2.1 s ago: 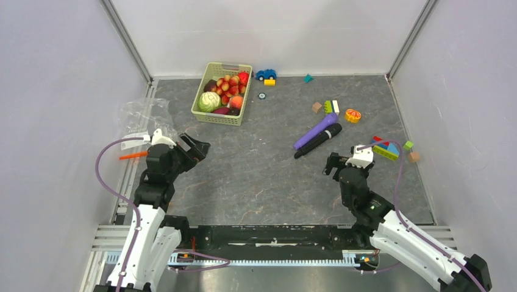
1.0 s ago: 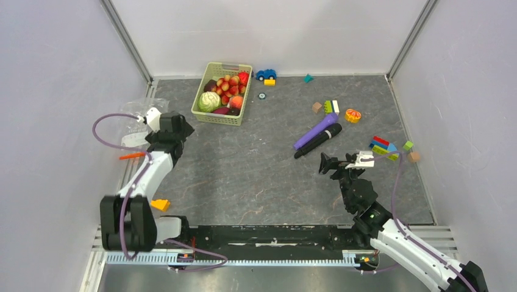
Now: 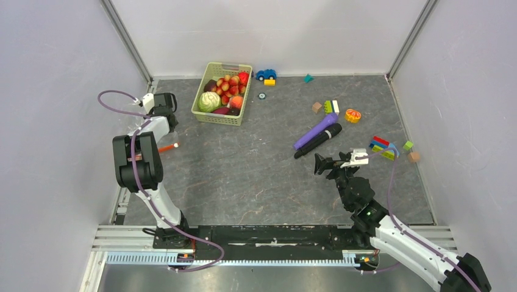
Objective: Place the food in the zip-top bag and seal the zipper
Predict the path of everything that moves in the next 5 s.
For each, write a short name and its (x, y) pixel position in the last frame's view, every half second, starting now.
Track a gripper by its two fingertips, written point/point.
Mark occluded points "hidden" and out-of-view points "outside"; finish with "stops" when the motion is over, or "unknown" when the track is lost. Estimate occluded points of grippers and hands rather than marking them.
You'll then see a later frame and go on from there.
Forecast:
clear zip-top bag with orange zipper: (152, 129) (154, 129) (169, 111) (216, 114) (238, 130) (254, 142) (263, 145) (264, 144) (260, 146) (257, 147) (255, 147)
robot's left gripper: (161, 131)/(168, 125) (168, 129)/(168, 129) (175, 115)/(175, 115) (235, 125)/(235, 125) (244, 134)/(244, 134) (264, 145)/(264, 145) (271, 152)/(271, 152) (271, 152)/(271, 152) (267, 152)/(267, 152) stops
robot's right gripper: (316, 153)/(339, 152) (318, 151)/(340, 150) (316, 152)/(338, 151) (305, 158)/(325, 150) (282, 185)/(295, 165) (271, 186)/(284, 165) (270, 179)/(286, 161) (268, 174)/(284, 159) (264, 180)/(278, 162) (268, 174)/(285, 158) (274, 165)/(276, 162)

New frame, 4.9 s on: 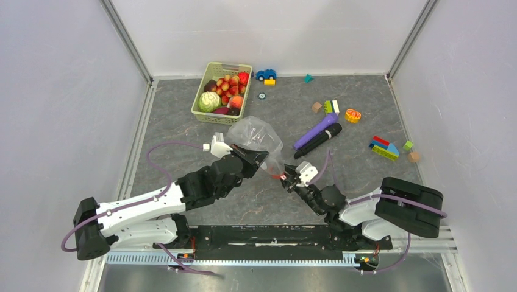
clear zip-top bag with orange zipper: (256, 147) (251, 148) (262, 157) (263, 158) (264, 160) (266, 158) (271, 156) (274, 158) (295, 158) (325, 149) (328, 151)
robot's left gripper: (266, 153)/(267, 152) (247, 149)/(265, 145) (254, 158)/(274, 165) (258, 166)/(279, 174) (255, 163)/(273, 169) (262, 163)/(262, 163) (259, 162)/(259, 162) (248, 162)/(248, 162) (274, 166)/(294, 176) (259, 145)/(280, 154) (205, 136)/(223, 124)
robot's right gripper: (273, 165)/(277, 162) (273, 149)/(273, 149) (276, 166)/(276, 165) (274, 166)/(275, 165) (270, 162)/(271, 161) (277, 159)/(285, 155) (292, 153)/(297, 151) (306, 155)/(306, 155) (306, 156)/(306, 156) (336, 144)/(336, 144) (343, 148)/(343, 148)

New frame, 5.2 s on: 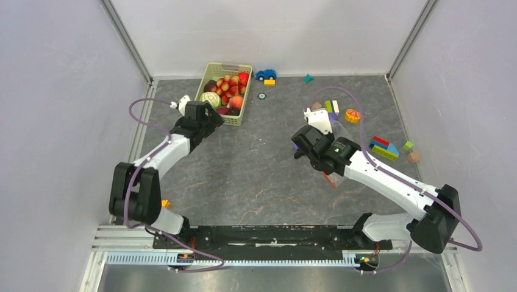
clear zip-top bag with orange zipper: (330, 152) (318, 148) (318, 149) (319, 151) (319, 152) (320, 152) (321, 152) (322, 153) (323, 154) (325, 154) (313, 153)
light green plastic basket: (222, 94) (223, 94) (225, 102) (228, 129) (226, 143) stops
bunch of red-yellow lychees: (229, 88) (230, 89) (231, 97) (232, 126) (231, 140) (231, 140) (232, 137) (234, 134) (237, 132) (250, 137) (273, 156)
pale green cabbage: (209, 102) (209, 102) (210, 108) (208, 133) (206, 148) stops
red tomato: (243, 78) (244, 79) (248, 88) (254, 119) (254, 133) stops
orange peach: (236, 102) (236, 103) (236, 113) (235, 144) (233, 159) (233, 159) (233, 159) (233, 159) (233, 159) (233, 159) hidden
purple sweet potato: (221, 111) (221, 112) (219, 120) (214, 149) (212, 164) stops
dark round plum: (233, 111) (233, 112) (231, 122) (225, 155) (223, 171) stops
dark maroon fruit: (211, 86) (211, 87) (214, 93) (218, 117) (217, 131) (217, 131) hidden hidden hidden (217, 131) (217, 131)
robot's left gripper: (205, 132)/(221, 119) (208, 121)/(219, 111) (209, 126)/(214, 120) (203, 158)/(207, 154) (193, 172)/(208, 158) (221, 146)/(240, 142) (222, 144)/(243, 143) (229, 146)/(238, 146) (227, 135)/(236, 134) (242, 141)/(248, 144) (265, 159)/(265, 165)
robot's right gripper: (329, 147)/(329, 147) (312, 142)/(312, 142) (313, 146)/(313, 146) (315, 149)/(315, 149) (314, 149)/(314, 149) (315, 150)/(315, 150) (315, 150)/(315, 150) (318, 152)/(318, 152) (319, 154)/(319, 154) (318, 153)/(318, 153) (308, 150)/(308, 150)

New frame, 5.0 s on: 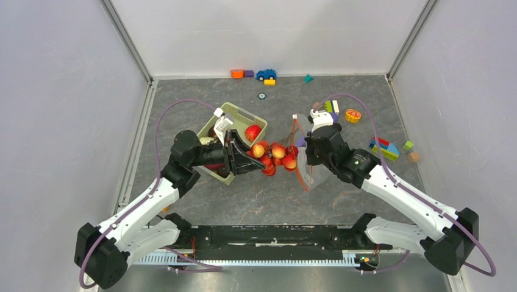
clear zip-top bag with orange zipper: (313, 152) (306, 151) (299, 149) (294, 148) (291, 147) (288, 146) (285, 143) (283, 143) (281, 144) (281, 147) (286, 155)
bunch of red-yellow lychees: (274, 157) (274, 160) (275, 162) (273, 156) (270, 152) (268, 147) (265, 147) (261, 146) (262, 141) (265, 137) (271, 140)
robot's left gripper: (265, 159)/(266, 166) (270, 168)/(272, 171) (264, 170)/(269, 170) (265, 158)/(272, 157) (260, 155)/(268, 153) (265, 152)/(272, 149) (265, 149)/(272, 145) (266, 148)/(273, 144) (279, 139)/(284, 135) (278, 133)/(281, 128) (279, 144)/(284, 139)
robot's right gripper: (308, 150)/(308, 150) (307, 146)/(307, 146) (306, 144)/(306, 144) (289, 152)/(289, 152) (277, 155)/(277, 155) (275, 158)/(276, 157) (282, 164)/(289, 159) (282, 164)/(282, 164) (274, 166)/(274, 166) (269, 161)/(269, 161) (270, 158)/(270, 158)

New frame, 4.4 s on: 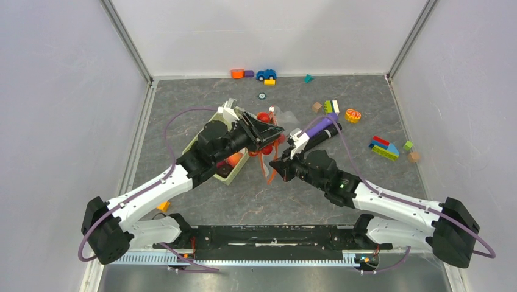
clear zip-top bag with orange zipper: (279, 145) (285, 153) (287, 158) (280, 152) (282, 152) (286, 156) (290, 164) (291, 177) (293, 180) (295, 168) (297, 157)
bunch of red-yellow lychees: (263, 136) (269, 140) (272, 142) (265, 142) (263, 140) (262, 144) (264, 155) (267, 163) (266, 165) (253, 160) (231, 151)
robot's left gripper: (280, 134)/(283, 128) (275, 139)/(279, 134) (284, 147)/(289, 146) (282, 139)/(287, 138) (280, 137)/(283, 133) (283, 141)/(287, 138) (272, 158)/(277, 156) (268, 164)/(274, 163) (274, 175)/(280, 174) (247, 151)/(254, 151) (227, 146)/(237, 144)
robot's right gripper: (270, 162)/(270, 162) (270, 157)/(270, 157) (271, 165)/(271, 165) (273, 166)/(273, 166) (267, 167)/(267, 167) (267, 167)/(267, 167) (270, 164)/(270, 164) (268, 170)/(268, 170) (267, 172)/(267, 172) (275, 170)/(275, 170) (276, 171)/(276, 171)

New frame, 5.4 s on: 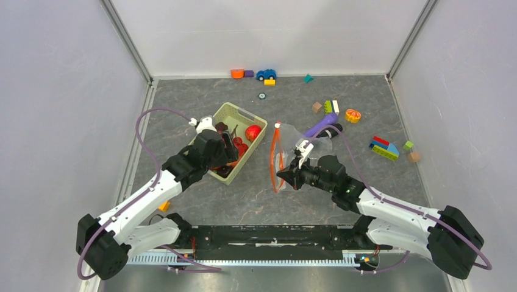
clear zip-top bag with orange zipper: (298, 156) (299, 158) (300, 159) (302, 158) (303, 157) (294, 158) (279, 162) (270, 172) (267, 175) (273, 171) (285, 176)
bunch of red-yellow lychees: (231, 150) (230, 148) (229, 148) (229, 148) (229, 148) (229, 142) (233, 143) (245, 155) (251, 166) (251, 175) (246, 181)
robot's left gripper: (220, 155)/(237, 151) (217, 121)/(242, 121) (228, 126)/(246, 127) (234, 136)/(241, 136) (235, 130)/(236, 130) (228, 115)/(229, 115) (230, 114)/(230, 114) (244, 128)/(245, 128) (259, 138)/(259, 138) (259, 149)/(259, 149) (256, 161)/(256, 161)
robot's right gripper: (277, 173)/(277, 173) (279, 177)/(279, 177) (281, 177)/(281, 177) (283, 176)/(283, 176) (285, 174)/(285, 174) (284, 174)/(284, 174) (266, 177)/(266, 177) (260, 186)/(260, 186) (260, 186)/(260, 186) (264, 182)/(264, 182) (267, 179)/(267, 179)

